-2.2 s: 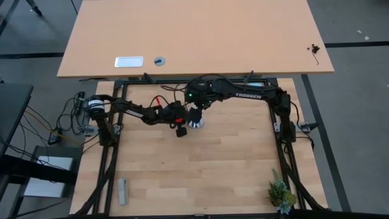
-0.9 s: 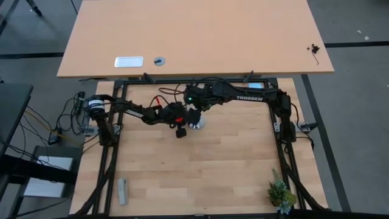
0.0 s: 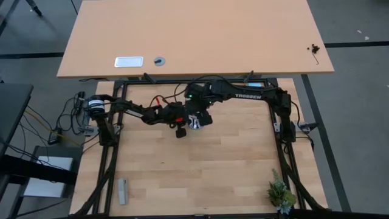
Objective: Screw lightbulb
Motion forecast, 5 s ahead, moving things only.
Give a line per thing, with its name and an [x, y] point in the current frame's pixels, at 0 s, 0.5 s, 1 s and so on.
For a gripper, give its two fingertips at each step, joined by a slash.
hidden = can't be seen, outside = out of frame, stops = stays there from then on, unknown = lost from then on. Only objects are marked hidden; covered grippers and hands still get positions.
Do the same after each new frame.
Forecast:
robot's right gripper: [196, 116]/[193, 107] [191, 111]/[196, 102] [199, 110]/[203, 100] [207, 115]/[209, 110] [203, 119]/[203, 119] [204, 119]/[206, 116] [202, 116]/[207, 109] [202, 112]/[207, 106] [201, 111]/[205, 104] [203, 114]/[204, 110] [203, 114]/[203, 114]

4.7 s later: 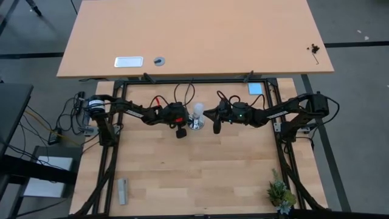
white light bulb: [198, 109] [198, 109] [198, 109] [198, 109] [198, 109] [198, 109] [199, 109] [202, 112] [204, 120] [209, 125] [205, 125]
robot's left gripper: [191, 121]/[191, 121] [191, 120]/[191, 120] [185, 116]/[185, 116] [188, 105]/[188, 105] [193, 104]/[193, 104] [195, 104]/[195, 104] [198, 101]/[198, 101] [202, 107]/[202, 107] [208, 117]/[208, 117] [209, 122]/[209, 122] [207, 121]/[207, 121]
robot's right gripper: [203, 113]/[204, 111] [203, 115]/[203, 114] [203, 116]/[203, 115] [203, 116]/[203, 116] [202, 113]/[203, 113] [202, 113]/[202, 113] [202, 112]/[202, 112] [209, 114]/[209, 113] [217, 118]/[217, 118] [214, 118]/[214, 118] [208, 129]/[208, 129]

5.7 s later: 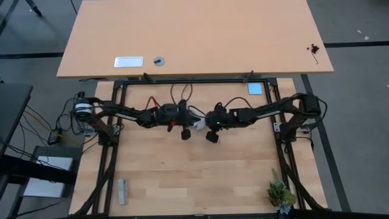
robot's left gripper: [201, 119]/[201, 119] [192, 119]/[192, 119] [182, 115]/[182, 115] [175, 113]/[175, 113] [168, 112]/[168, 112] [163, 113]/[163, 113] [160, 113]/[160, 113] [157, 113]/[157, 113] [154, 115]/[154, 115] [151, 118]/[151, 119] [150, 116]/[150, 117]
robot's right gripper: [206, 125]/[206, 125] [204, 127]/[204, 127] [208, 126]/[208, 126] [226, 119]/[226, 119] [234, 117]/[234, 117] [237, 117]/[237, 117] [239, 117]/[239, 116] [240, 118]/[240, 118] [244, 119]/[244, 119] stops

